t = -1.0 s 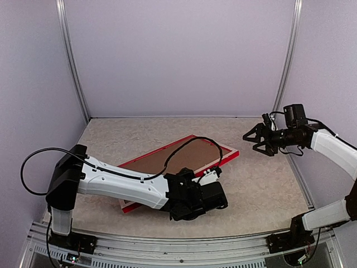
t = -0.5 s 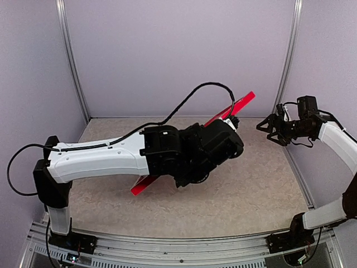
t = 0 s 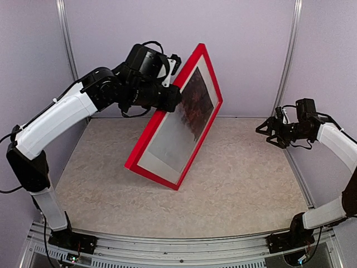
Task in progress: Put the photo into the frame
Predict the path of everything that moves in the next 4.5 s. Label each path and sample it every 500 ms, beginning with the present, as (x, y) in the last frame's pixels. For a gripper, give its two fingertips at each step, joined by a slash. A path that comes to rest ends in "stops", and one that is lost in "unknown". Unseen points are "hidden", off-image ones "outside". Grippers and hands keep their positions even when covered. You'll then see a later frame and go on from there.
red picture frame with photo: (182, 123) (169, 141) (175, 153) (178, 162) (178, 170) (178, 178) (178, 182) stops
robot's left gripper: (176, 98)/(182, 99) (153, 109)/(157, 107) (155, 127)/(158, 123) (155, 141)/(157, 137) (150, 153)/(157, 143) (140, 173)/(150, 161) (129, 172)/(142, 162) (102, 135)/(122, 129) (83, 120)/(104, 114) (80, 124)/(101, 119)
robot's right gripper: (257, 130)/(267, 140) (255, 135)/(265, 145) (254, 137)/(263, 147) (245, 145)/(255, 154) (241, 149)/(252, 158) (238, 152)/(249, 161) (238, 155)/(250, 161) (243, 144)/(261, 145) (256, 126)/(275, 126) (259, 126)/(279, 126)

